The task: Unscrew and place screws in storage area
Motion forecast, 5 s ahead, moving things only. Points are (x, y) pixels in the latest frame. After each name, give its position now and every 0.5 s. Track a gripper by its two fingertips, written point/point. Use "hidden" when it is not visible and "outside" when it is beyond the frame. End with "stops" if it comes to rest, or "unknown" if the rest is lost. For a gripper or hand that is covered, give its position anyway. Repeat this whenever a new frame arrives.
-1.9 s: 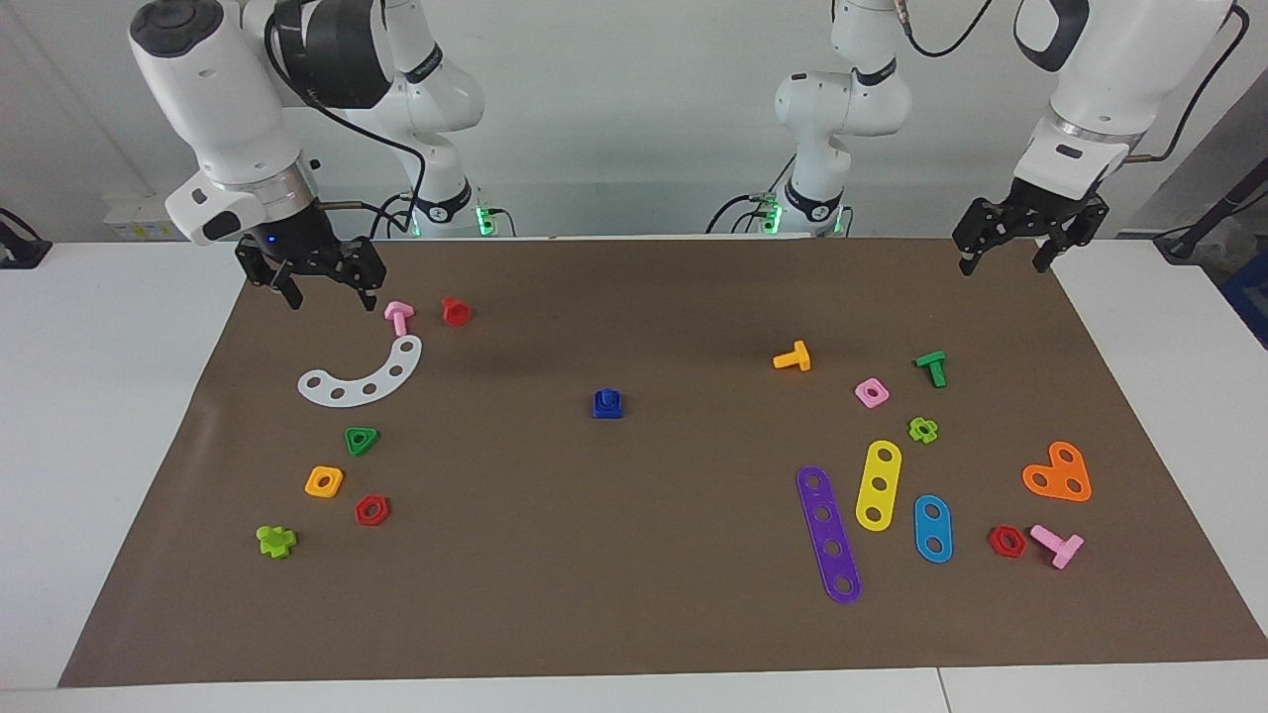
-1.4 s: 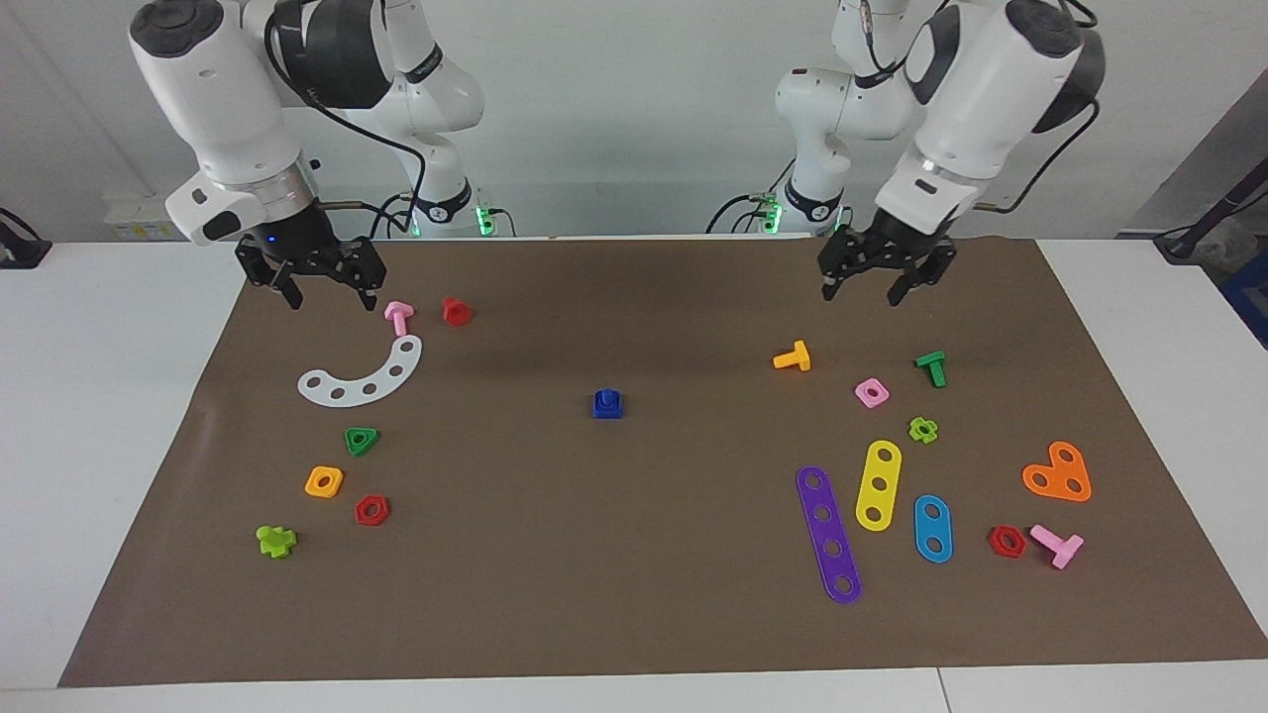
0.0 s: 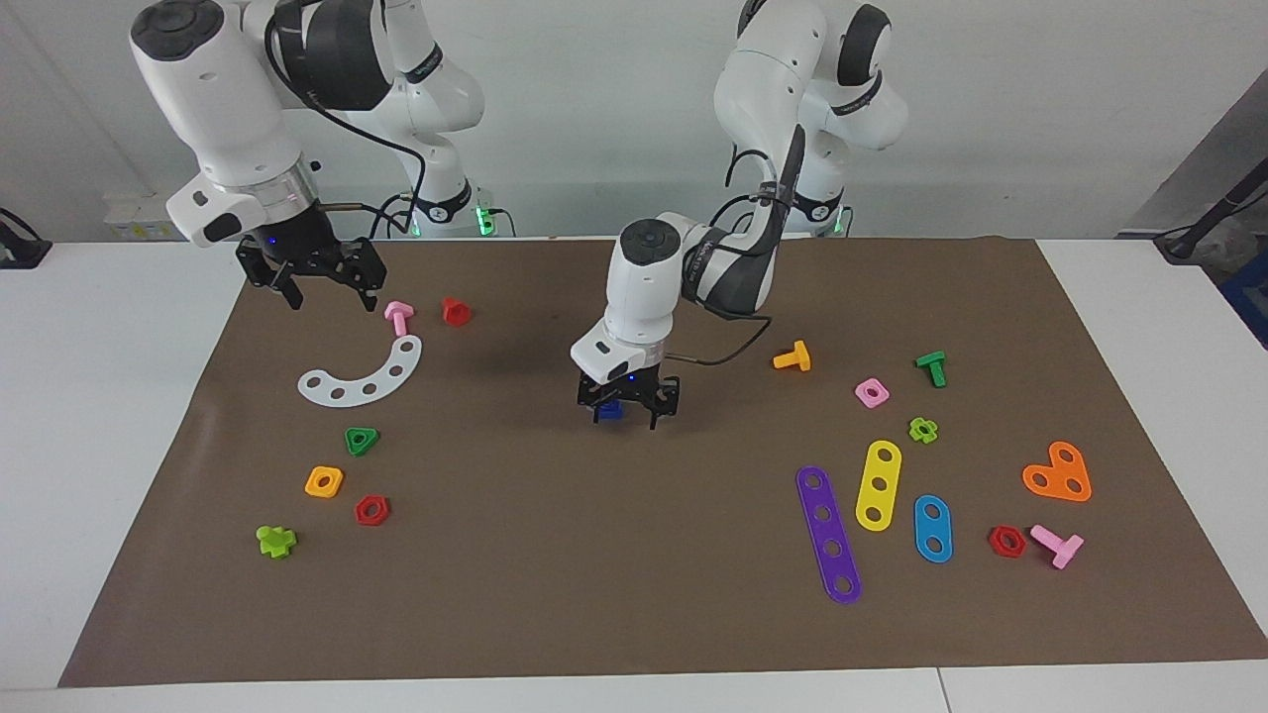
blue square nut: (606, 402) (606, 402) (609, 401) (612, 398) (655, 403) (787, 422) (845, 427) (832, 422) (822, 418) stops
robot's left gripper: (597, 420)/(648, 425) (587, 409)/(634, 418) (591, 407)/(629, 416) (594, 409)/(620, 415) (619, 404)/(648, 408) (785, 443)/(814, 441) (831, 437)/(858, 436) (814, 424)/(849, 424) (876, 414)/(927, 408) (958, 361)/(1010, 350) (996, 279)/(1054, 268)
robot's right gripper: (299, 303)/(368, 305) (299, 303)/(368, 305) (300, 304)/(368, 306) (300, 304)/(368, 306) (300, 303)/(368, 305) (316, 303)/(385, 303) (405, 314)/(470, 315) (538, 358)/(596, 361) (581, 385)/(632, 387) (595, 400)/(641, 401) (594, 409)/(634, 409)

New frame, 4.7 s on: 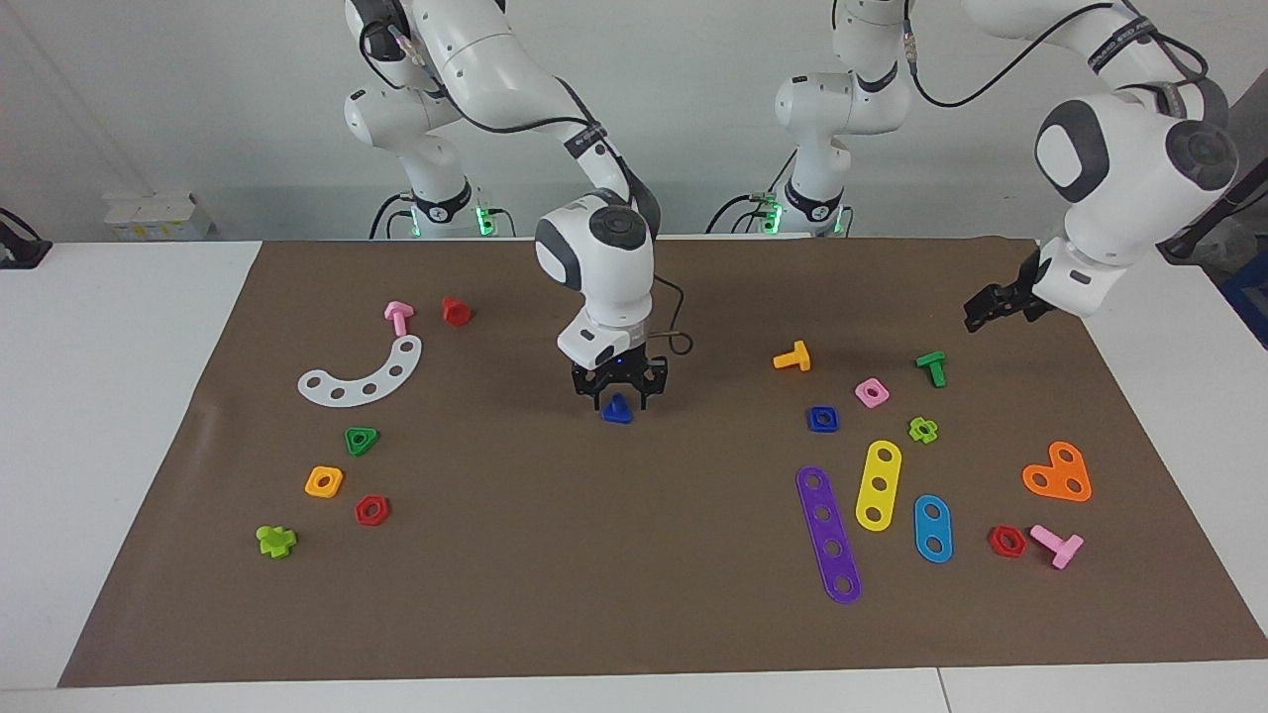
blue triangle-head screw: (616, 408) (616, 408) (563, 406) (475, 404) (432, 414) stops
robot's left gripper: (975, 325)/(1029, 315) (1007, 250)/(1068, 239) (1017, 262)/(1083, 256) (1005, 274)/(1073, 271) (962, 289)/(1029, 287) (962, 291)/(1029, 289) (957, 286)/(1023, 284) (949, 279)/(1014, 277) (956, 282)/(1022, 280) (967, 283)/(1032, 280) (968, 284)/(1033, 281)
robot's right gripper: (598, 407)/(640, 407) (597, 411)/(628, 411) (570, 407)/(581, 407) (468, 402)/(479, 402) (413, 414)/(425, 414) (409, 420)/(440, 421) (372, 390)/(430, 395) (325, 337)/(393, 344) (317, 290)/(385, 297) (311, 279)/(382, 285) (314, 275)/(386, 281)

